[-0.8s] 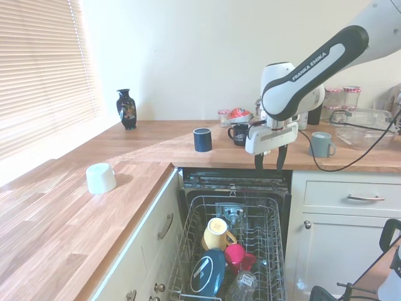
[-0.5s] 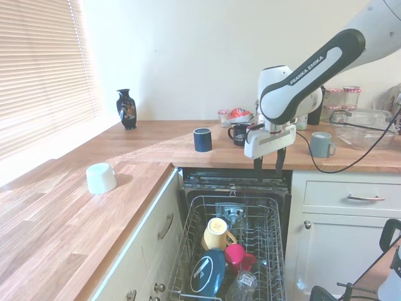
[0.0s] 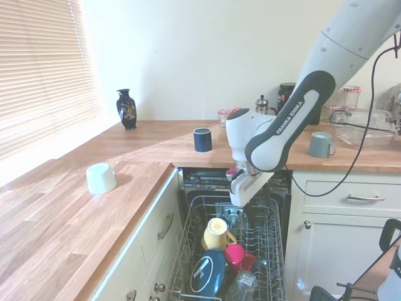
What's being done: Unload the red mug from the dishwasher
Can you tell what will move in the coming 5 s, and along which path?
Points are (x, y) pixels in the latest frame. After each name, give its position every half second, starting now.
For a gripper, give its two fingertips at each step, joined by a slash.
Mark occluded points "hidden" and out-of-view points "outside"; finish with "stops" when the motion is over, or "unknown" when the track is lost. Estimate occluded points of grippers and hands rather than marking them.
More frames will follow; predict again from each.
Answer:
red mug: (239, 259) (239, 259) (239, 259) (239, 259) (239, 259) (239, 259) (239, 260) (238, 260) (233, 252) (226, 217) (223, 177)
robot gripper: (254, 226)/(268, 204) (245, 248)/(258, 223) (249, 266)/(254, 240) (249, 268)/(254, 242) (248, 271)/(254, 245) (248, 273)/(253, 248) (245, 273)/(249, 252) (242, 272)/(245, 256) (239, 262)/(241, 249) (234, 224)/(236, 213) (232, 183)/(235, 174)

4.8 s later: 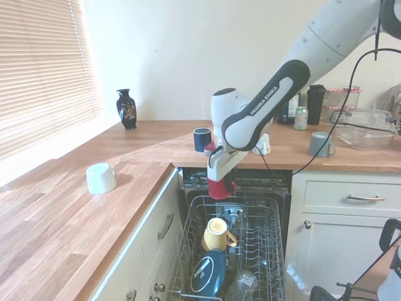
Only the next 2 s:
red mug: (221, 186) (227, 164) (232, 142) (233, 145) (235, 148)
robot gripper: (230, 191)/(232, 182) (235, 170)/(240, 163) (240, 149)/(247, 144) (240, 153)/(247, 148) (239, 156)/(246, 152)

